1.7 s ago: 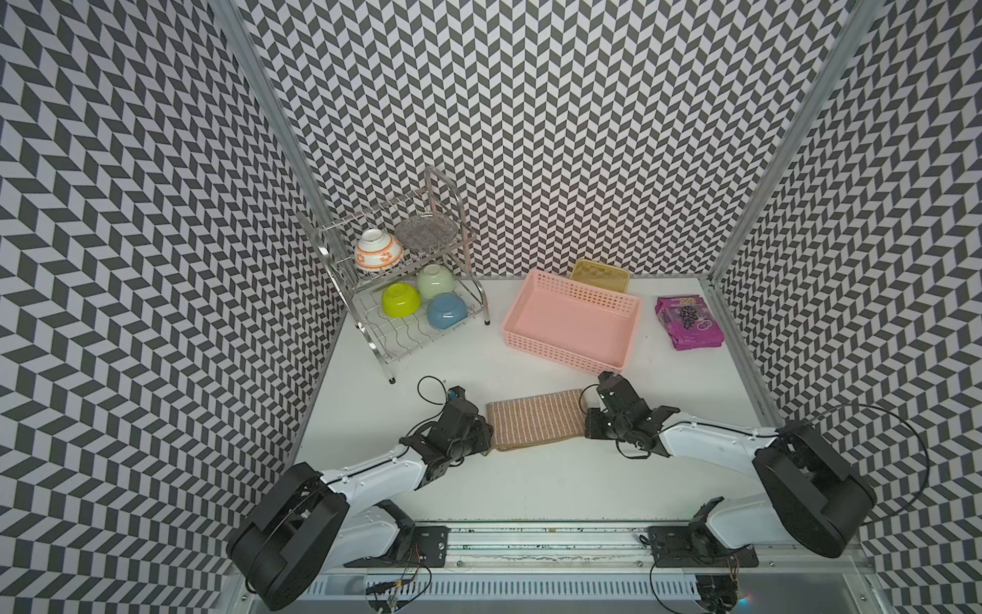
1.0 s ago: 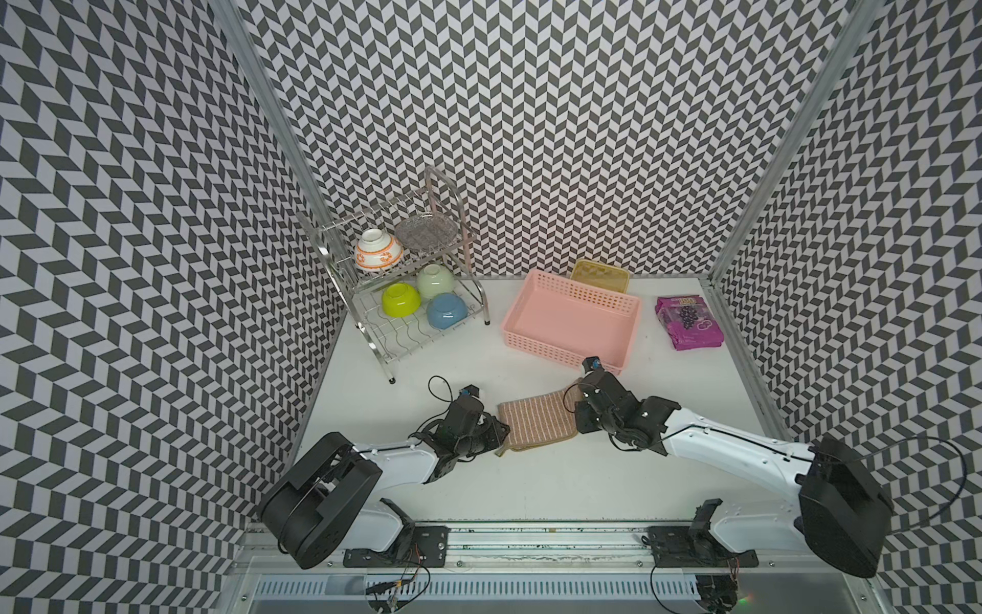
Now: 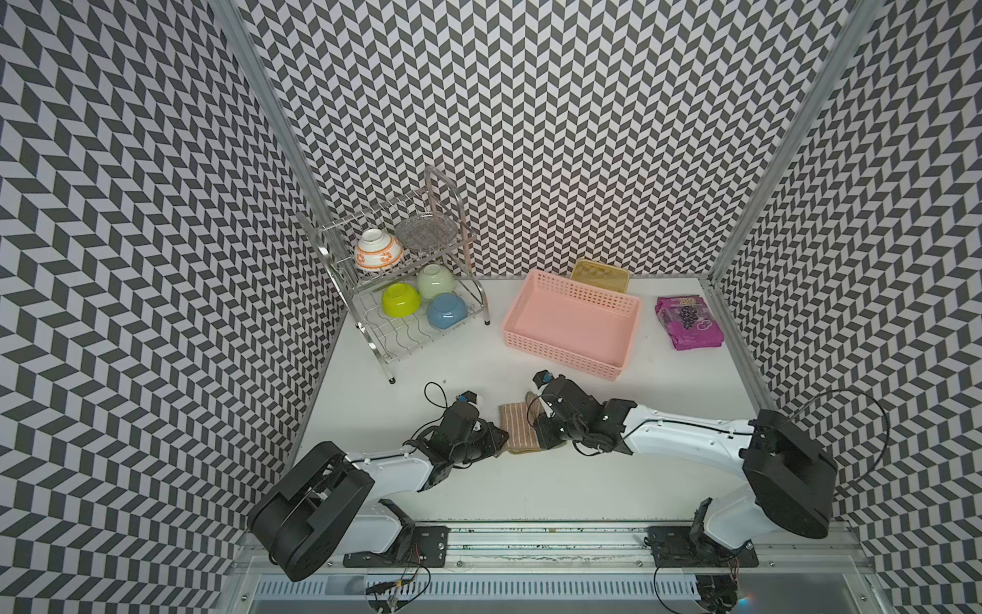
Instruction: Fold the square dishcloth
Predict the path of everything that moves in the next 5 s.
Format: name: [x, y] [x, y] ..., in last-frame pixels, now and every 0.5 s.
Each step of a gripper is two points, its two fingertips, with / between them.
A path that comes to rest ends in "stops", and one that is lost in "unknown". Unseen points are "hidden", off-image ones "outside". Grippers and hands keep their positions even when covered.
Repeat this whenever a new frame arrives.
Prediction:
robot's left gripper: [504, 439]/[508, 437] [509, 439]/[512, 438] [511, 439]/[513, 438] [511, 440]/[514, 439] [511, 440]/[514, 439] [500, 436]/[509, 433] [497, 418]/[507, 416] [512, 397]/[527, 395] [511, 404]/[522, 403] [508, 412]/[515, 411] [503, 416]/[512, 415]
robot's right gripper: [534, 427]/[535, 427] [520, 437]/[521, 436] [515, 438]/[516, 437] [518, 426]/[518, 426] [517, 433]/[518, 432] [508, 430]/[516, 427] [528, 421]/[535, 419] [543, 426]/[550, 425] [549, 427]/[556, 426] stops

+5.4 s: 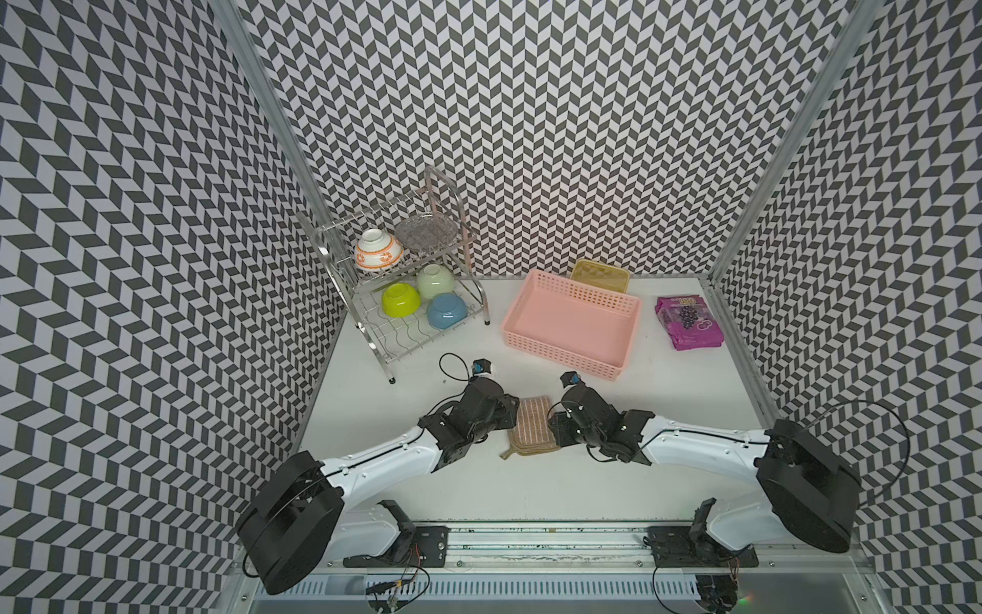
robot's left gripper: [505, 403]/[518, 401] [516, 433]/[524, 433] [517, 439]/[523, 439] [518, 436]/[526, 435] [520, 405]/[528, 404] [516, 408]/[523, 407] [517, 408]/[523, 407] [515, 407]/[522, 406] [513, 388]/[530, 387] [478, 349]/[514, 343] [417, 345]/[454, 330]
robot's right gripper: [549, 423]/[559, 421] [536, 407]/[544, 406] [540, 404]/[547, 403] [543, 397]/[551, 396] [554, 412]/[566, 410] [556, 436]/[572, 432] [556, 438]/[571, 435] [554, 440]/[569, 437] [547, 412]/[566, 408] [587, 348]/[625, 350] [648, 335]/[691, 347]

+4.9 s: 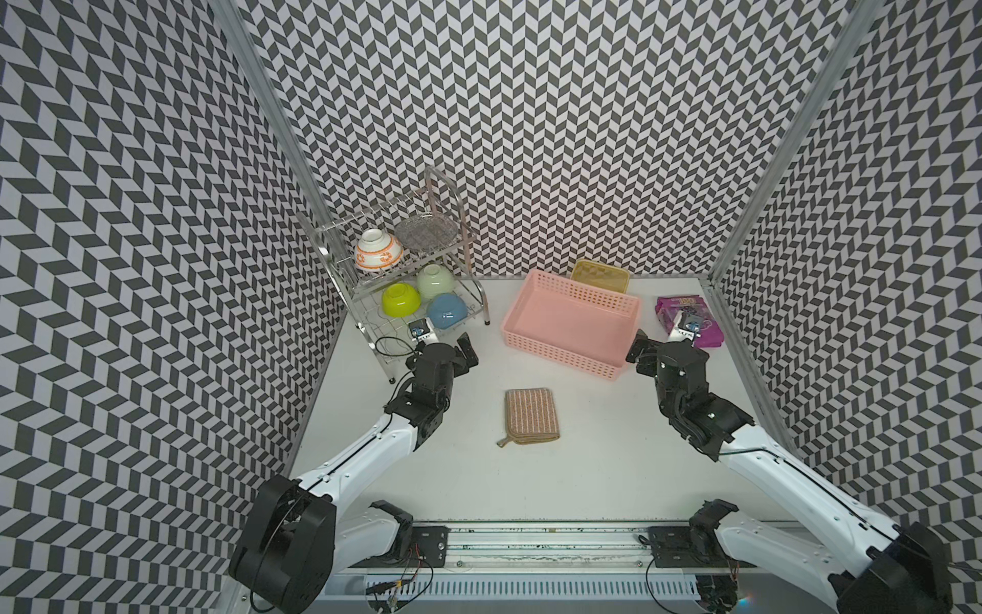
robot's left gripper: [427, 349]/[464, 335] [390, 345]/[427, 330] [379, 348]/[416, 336] [379, 351]/[418, 343] [395, 353]/[432, 352] stops
robot's right gripper: [639, 331]/[683, 343] [669, 340]/[713, 354] [680, 348]/[722, 361] [657, 355]/[694, 358] [647, 360]/[683, 357] [646, 349]/[683, 348] stops

